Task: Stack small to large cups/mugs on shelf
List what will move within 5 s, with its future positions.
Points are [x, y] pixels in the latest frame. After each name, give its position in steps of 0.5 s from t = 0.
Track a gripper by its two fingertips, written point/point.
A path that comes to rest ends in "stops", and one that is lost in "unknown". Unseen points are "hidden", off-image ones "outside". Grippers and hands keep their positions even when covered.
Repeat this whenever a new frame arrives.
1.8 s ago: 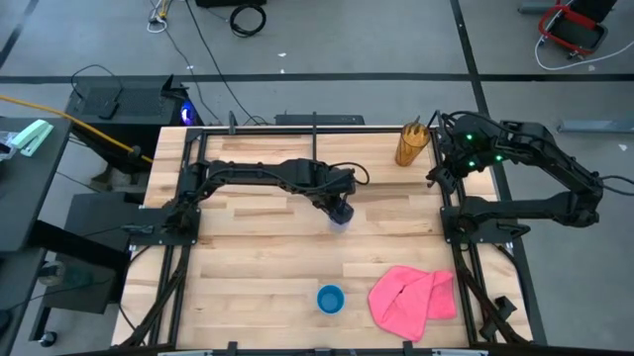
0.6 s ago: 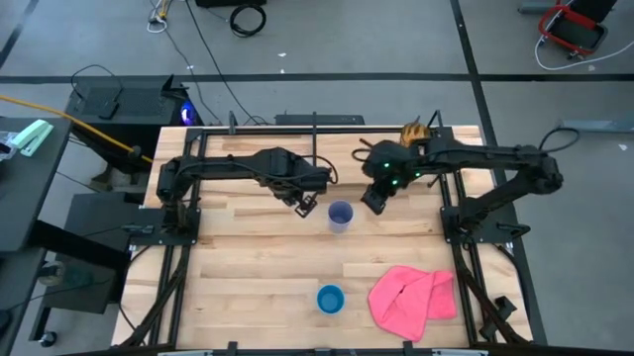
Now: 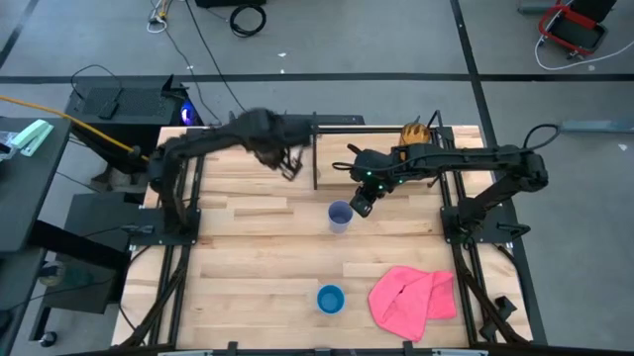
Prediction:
lavender plastic cup: [340, 217] [340, 217] [340, 217] [340, 217] [339, 216] [342, 215] [353, 153] [374, 133] [373, 141] [372, 148] [371, 150]
robot's left gripper: [272, 159]/[273, 160] [262, 157]/[264, 159] [242, 184]/[244, 185] [241, 198]/[243, 199] [246, 199]/[248, 199] [249, 198]/[251, 198] [258, 197]/[259, 197] [260, 196]/[261, 196] [265, 195]/[265, 195] stops
robot's right gripper: [354, 201]/[357, 196] [352, 203]/[355, 199] [350, 207]/[353, 202] [346, 210]/[349, 205] [345, 210]/[348, 207] [349, 201]/[349, 200] [367, 139]/[367, 139] [383, 122]/[383, 122] [375, 129]/[375, 128] [378, 135]/[379, 135] [381, 139]/[381, 139]

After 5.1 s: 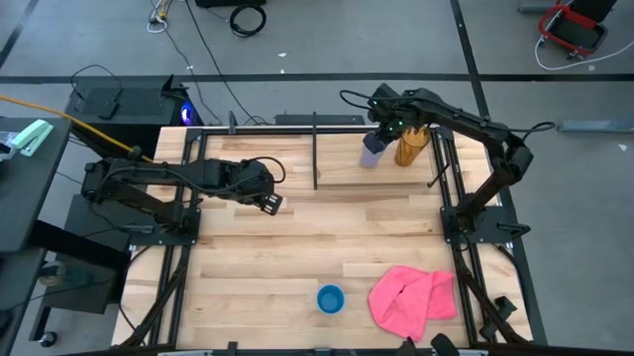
robot's right gripper: [381, 139]/[381, 139] [380, 139]/[381, 139] [380, 140]/[381, 139] [378, 141]/[379, 140] [376, 140]/[378, 139] [375, 141]/[378, 139] [375, 141]/[378, 138] [373, 133]/[377, 130] [376, 139]/[380, 136] [358, 224]/[358, 218] [342, 275]/[342, 268]

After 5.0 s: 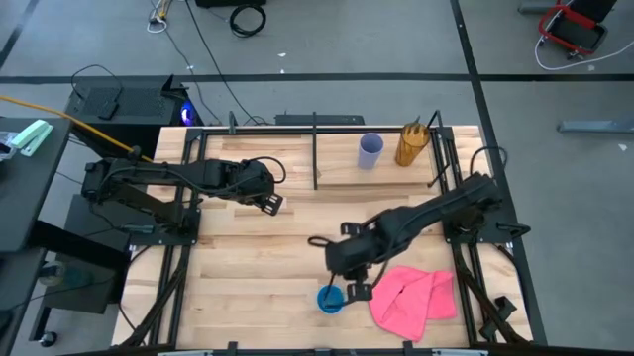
blue plastic cup: [330, 299] [329, 302] [328, 306] [327, 309] [323, 309] [319, 310] stops
robot's left gripper: [266, 194]/[268, 195] [265, 194]/[267, 195] [265, 194]/[267, 195] [265, 194]/[267, 195] [267, 207]/[269, 208] [289, 257]/[291, 258] [287, 289]/[289, 291] [297, 303]/[299, 305] [304, 297]/[306, 299] [306, 291]/[308, 293] [301, 296]/[303, 299]
robot's right gripper: [342, 275]/[342, 268] [337, 289]/[336, 282] [333, 293]/[332, 286] [332, 293]/[331, 286] [333, 296]/[332, 289] [333, 295]/[331, 289] [337, 306]/[336, 300] [351, 322]/[350, 316] [346, 330]/[345, 324] [331, 318]/[331, 312] [335, 338]/[334, 332]

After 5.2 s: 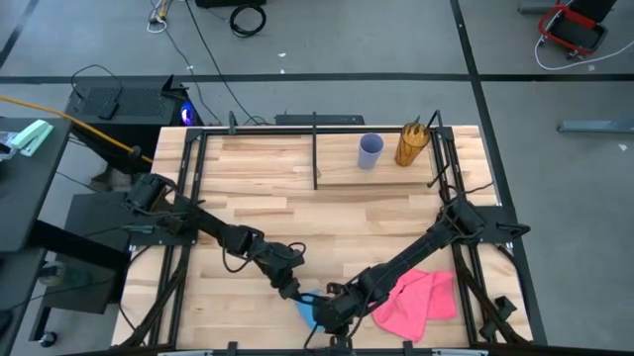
robot's left gripper: [300, 298]/[302, 300] [303, 298]/[304, 301] [306, 298]/[307, 300] [313, 295]/[313, 295] [315, 262]/[315, 263] [294, 243]/[294, 243] [282, 240]/[282, 240] [288, 246]/[288, 246] [305, 235]/[305, 235] [321, 227]/[321, 228] [329, 228]/[330, 229]
robot's right gripper: [326, 335]/[326, 330] [332, 327]/[332, 325] [326, 319]/[326, 317] [331, 312]/[331, 309] [338, 281]/[339, 278] [342, 264]/[343, 262] [340, 261]/[341, 258] [340, 261]/[341, 258] [342, 259]/[343, 256] [375, 251]/[375, 250] [384, 251]/[385, 251]

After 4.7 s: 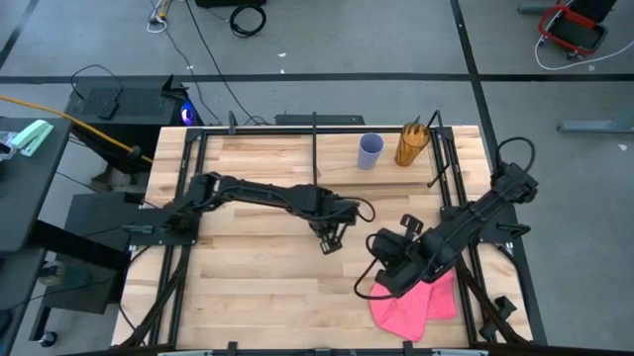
robot's left gripper: [326, 228]/[326, 228] [329, 228]/[330, 228] [330, 228]/[332, 233] [335, 225]/[337, 232] [321, 208]/[324, 216] [311, 200]/[314, 208] [305, 170]/[309, 176] [299, 157]/[302, 160] [297, 160]/[300, 163] [288, 145]/[291, 147] [270, 144]/[272, 146]
robot's right gripper: [383, 250]/[384, 249] [384, 251]/[384, 249] [383, 249]/[384, 248] [383, 249]/[383, 248] [382, 247]/[383, 246] [371, 215]/[372, 214] [377, 192]/[377, 191] [376, 189]/[376, 188] [373, 178]/[374, 177] stops

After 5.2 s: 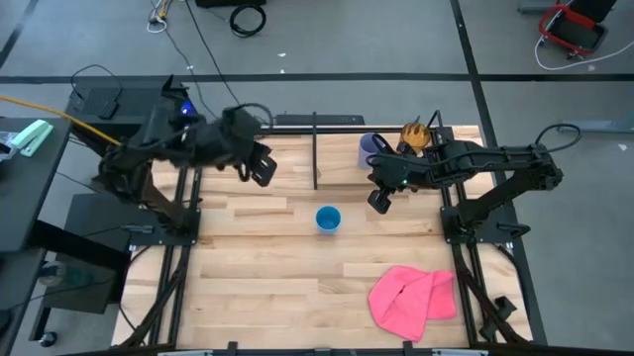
robot's left gripper: [269, 148]/[271, 150] [317, 187]/[317, 187] [346, 197]/[346, 199] [363, 204]/[363, 205] [346, 167]/[346, 168] [334, 166]/[334, 167] [336, 177]/[336, 181] [346, 180]/[346, 182] [313, 163]/[313, 164] [266, 152]/[266, 153] [313, 247]/[313, 248]
robot's right gripper: [369, 179]/[369, 178] [369, 179]/[369, 178] [369, 186]/[369, 185] [379, 188]/[379, 187] [381, 199]/[381, 198] [379, 199]/[380, 198] [383, 199]/[384, 198] [383, 199]/[384, 198] [384, 201]/[385, 200] stops

